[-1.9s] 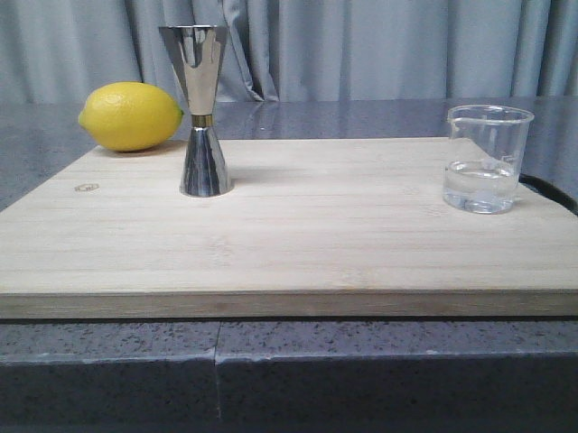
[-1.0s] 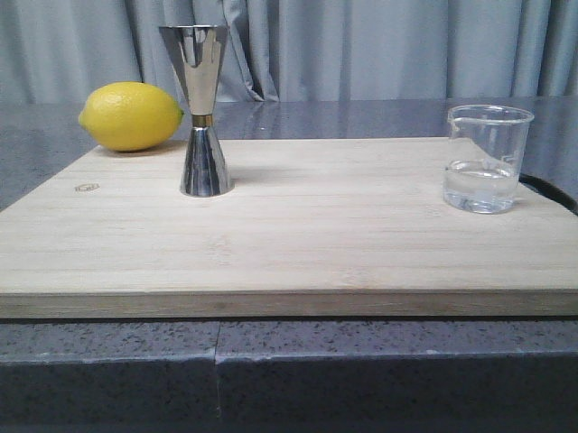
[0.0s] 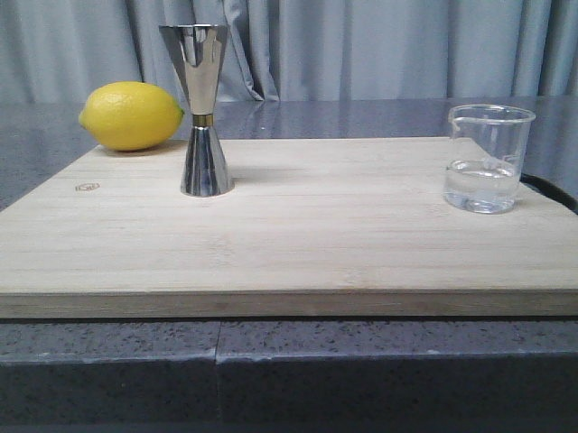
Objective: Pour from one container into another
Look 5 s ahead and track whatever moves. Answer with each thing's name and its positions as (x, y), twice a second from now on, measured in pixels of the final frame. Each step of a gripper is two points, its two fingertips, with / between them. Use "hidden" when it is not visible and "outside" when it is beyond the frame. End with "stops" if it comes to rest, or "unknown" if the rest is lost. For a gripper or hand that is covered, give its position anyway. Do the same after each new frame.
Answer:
robot's left gripper: outside outside outside outside outside outside outside (33, 97)/(59, 97) (103, 103)/(107, 100) (186, 119)/(195, 125) (233, 121)/(245, 128)

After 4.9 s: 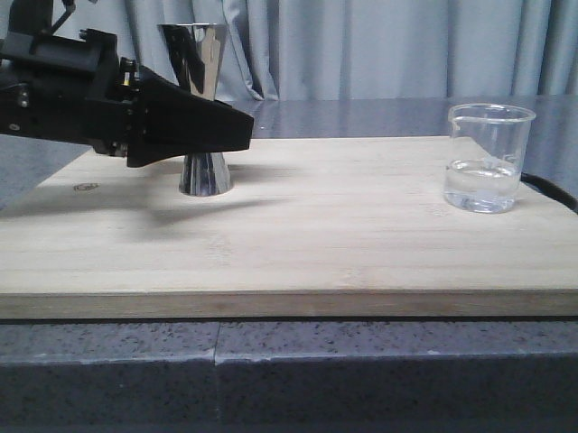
steel double-cone jigger: (200, 110) (200, 110) (201, 102) (198, 57) (199, 20) stops
robot's left gripper: (233, 124)/(245, 131) (236, 121)/(243, 125) (241, 98)/(247, 100) (241, 38)/(247, 38) outside stops
robot's right gripper: outside outside outside outside outside outside outside outside (532, 97)/outside (464, 116)/(532, 108) (469, 124)/(516, 119)

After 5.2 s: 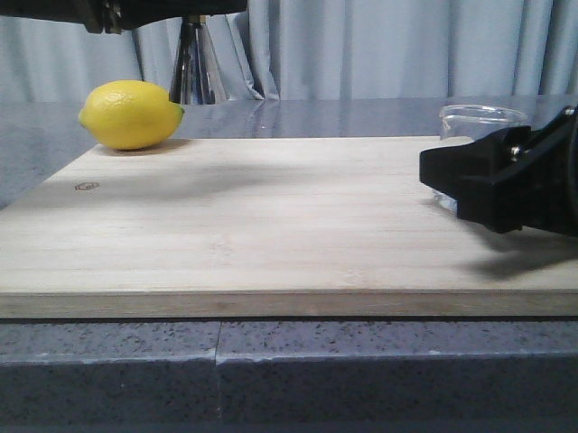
small clear glass beaker: (477, 160) (477, 81) (433, 0) hidden hidden hidden hidden hidden hidden hidden hidden
robot's right gripper: (470, 124)/(514, 119) (486, 47)/(531, 47) outside outside outside outside outside outside outside outside outside

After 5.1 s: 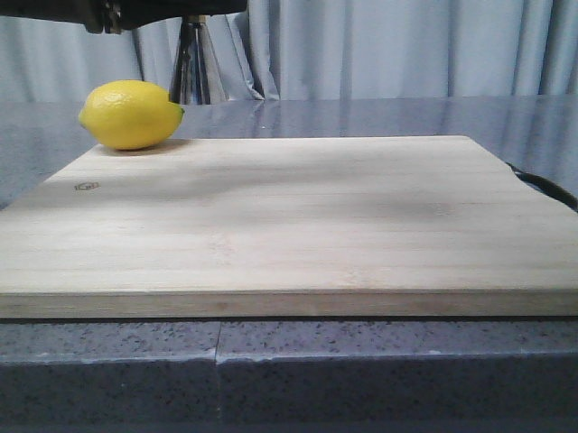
small clear glass beaker: hidden hidden hidden hidden hidden hidden hidden hidden hidden (531, 3) (466, 12)

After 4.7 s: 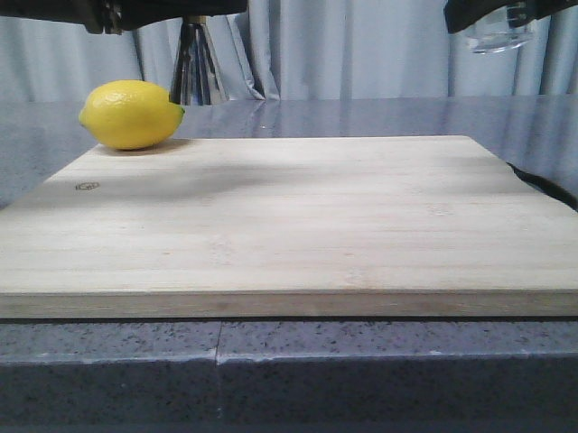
small clear glass beaker: (495, 9) (447, 14) (480, 23) (490, 42) (442, 89) (432, 116) (436, 117) (442, 119) (449, 121) (454, 123) (454, 123)
robot's right gripper: outside outside (546, 1)/outside (521, 22)/(557, 20) (458, 86)/(486, 79) (450, 110)/(477, 102) (454, 111)/(480, 102) (456, 112)/(483, 103) (462, 113)/(490, 105) (452, 125)/(496, 115) (490, 124)/(544, 118)

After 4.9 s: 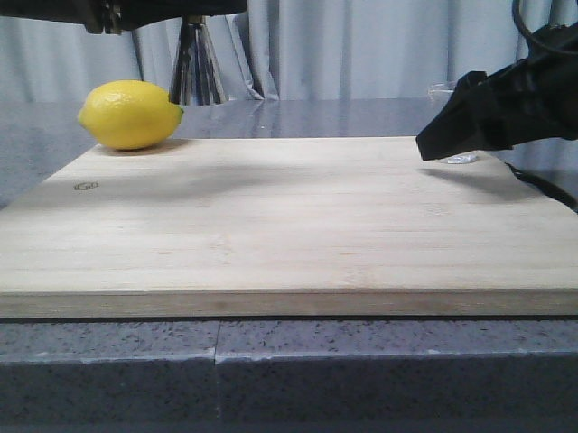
steel double-cone jigger: (196, 20) (196, 20) (196, 20) (210, 29) (234, 43) (258, 58) (264, 73) (266, 88) (267, 100) (265, 105) (262, 106)
robot's left gripper: outside outside outside outside outside (307, 34)/(314, 33) (309, 88)/(315, 89) (309, 88)/(315, 89) (308, 94)/(314, 95) (307, 104)/(313, 107) (305, 104)/(316, 109)
robot's right gripper: (478, 124)/(529, 118) (547, 40)/outside outside outside outside outside outside stops

